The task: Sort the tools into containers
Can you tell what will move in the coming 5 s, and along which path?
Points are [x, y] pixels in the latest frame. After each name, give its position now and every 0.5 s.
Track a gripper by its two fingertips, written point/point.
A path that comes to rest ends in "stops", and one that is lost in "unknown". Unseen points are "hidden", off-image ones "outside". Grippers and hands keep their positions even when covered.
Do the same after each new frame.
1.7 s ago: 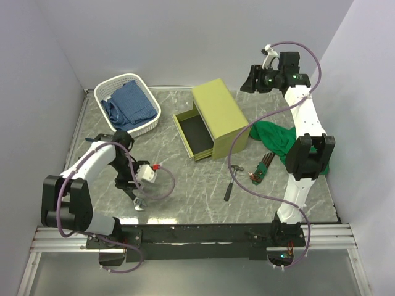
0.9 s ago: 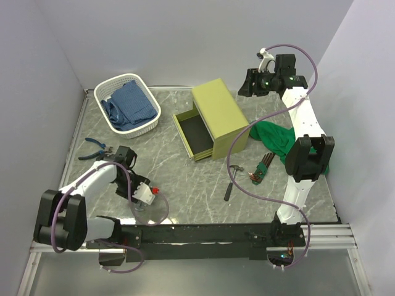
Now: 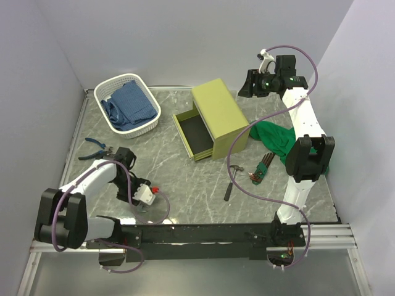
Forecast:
adjustable wrench: [131, 195] [131, 194] [152, 154] [172, 131] [184, 118] [194, 121] [201, 128] [204, 129] stops
robot's left gripper: [140, 192]/[133, 202] [137, 200]/[137, 200] [158, 151]/[158, 151] [180, 125]/[180, 125] [185, 111]/[186, 111] [198, 119]/[198, 119] [195, 127]/[202, 116] [161, 99]/[171, 94] [102, 150]/[109, 161] [93, 149]/[97, 160] [99, 158]/[99, 158]
robot's right gripper: [239, 93]/[248, 93] [239, 95]/[248, 94] [240, 95]/[250, 94] [242, 99]/[252, 98] [243, 105]/[253, 104] [242, 105]/[252, 104] [242, 105]/[251, 104] [241, 104]/[250, 104] [240, 100]/[249, 99] stops

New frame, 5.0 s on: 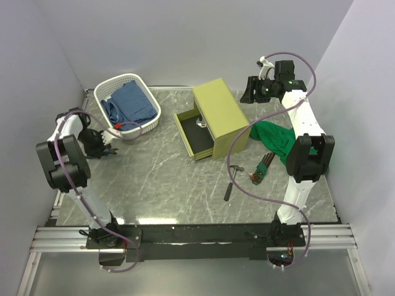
blue-handled pliers: [102, 151] [150, 128] [172, 124] [184, 123] [189, 126] [195, 131] stops
robot's left gripper: [101, 157]/[101, 157] [149, 132]/[149, 132] [173, 130]/[173, 130] [181, 127]/[180, 129] [187, 129]/[185, 131] [199, 132]/[195, 139] [184, 98]/[183, 112] [172, 125]/[176, 133] [152, 122]/[159, 124] [133, 124]/[143, 126] [130, 130]/[141, 131]
robot's right gripper: [241, 100]/[250, 100] [241, 100]/[250, 99] [242, 101]/[252, 100] [244, 102]/[253, 100] [248, 103]/[258, 102] [249, 105]/[258, 104] [251, 105]/[261, 105] [259, 116]/[269, 114] [229, 167]/[239, 164] [229, 184]/[239, 184] [221, 188]/[231, 189]

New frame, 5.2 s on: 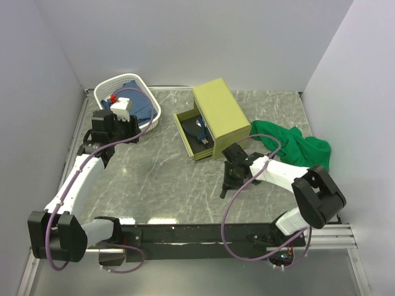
black-handled claw hammer: [228, 181] [217, 198] [186, 156] [186, 131] [190, 129] [193, 131] stops
robot's left gripper: [129, 129]/[140, 131] [130, 127]/[141, 129] [124, 123]/[135, 123] [114, 121]/[125, 121] [113, 122]/[124, 121] [113, 122]/[124, 121] [118, 120]/[129, 118] [128, 118]/[138, 119] [126, 121]/[136, 123] [116, 126]/[126, 126] [111, 125]/[121, 124]
robot's right gripper: [224, 187]/[227, 188] [224, 205]/[224, 205] [192, 168]/[193, 167] [194, 132]/[196, 132] [194, 139]/[196, 139] [193, 139]/[198, 137] [198, 130]/[207, 124] [255, 187]/[252, 169] [269, 180]/[258, 163] [270, 175]/[260, 160] [269, 175]/[259, 160]

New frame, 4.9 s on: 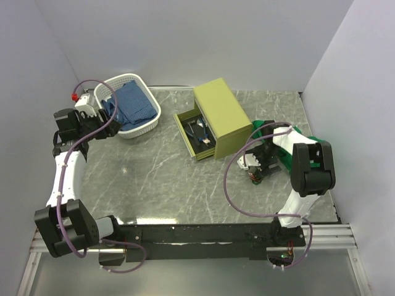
hex key set in green holder: [262, 169] [262, 169] [260, 171] [249, 177] [229, 185] [227, 186] [227, 186] [227, 186] [221, 180] [201, 158] [194, 134]
robot's left gripper: [112, 126]/[122, 125] [111, 125]/[121, 124] [111, 125]/[121, 124] [110, 122]/[120, 121] [111, 120]/[121, 119] [125, 129]/[135, 129] [131, 132]/[141, 132] [132, 133]/[142, 133] [131, 132]/[141, 132] [128, 126]/[139, 127] [124, 123]/[136, 125]
robot's right gripper: [269, 175]/[259, 160] [267, 182]/[257, 167] [265, 179]/[258, 169] [248, 180]/[241, 171] [206, 158]/[203, 152] [202, 167]/[218, 158] [214, 175]/[231, 176] [223, 186]/[235, 188] [222, 187]/[231, 188] [191, 158]/[201, 155] [184, 132]/[193, 129]

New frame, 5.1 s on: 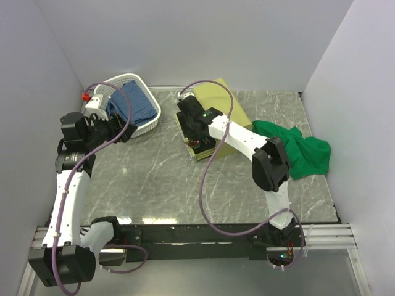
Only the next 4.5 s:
hex key set in green holder: [193, 131] [197, 131] hidden [199, 134] [199, 134] [199, 134] [203, 133] hidden hidden hidden
olive-green cabinet drawer: [196, 134] [196, 134] [197, 134] [197, 134] [197, 134] [197, 134] [207, 131] [217, 126] stops
robot's left gripper: [124, 124]/[136, 126] [122, 124]/[134, 126] [125, 127]/[136, 129] [143, 132]/[149, 133] [166, 141]/[166, 141] [182, 137]/[182, 137] [197, 134]/[197, 134] [208, 132]/[208, 132] [178, 119]/[190, 122] [132, 107]/[149, 110]
robot's right gripper: [187, 131]/[196, 128] [193, 129]/[201, 125] [189, 135]/[204, 127] [184, 105]/[200, 99] [246, 87]/[246, 87] [242, 104]/[242, 104] [234, 109]/[234, 109] [235, 109]/[235, 109] [238, 100]/[254, 105] [258, 88]/[277, 94]

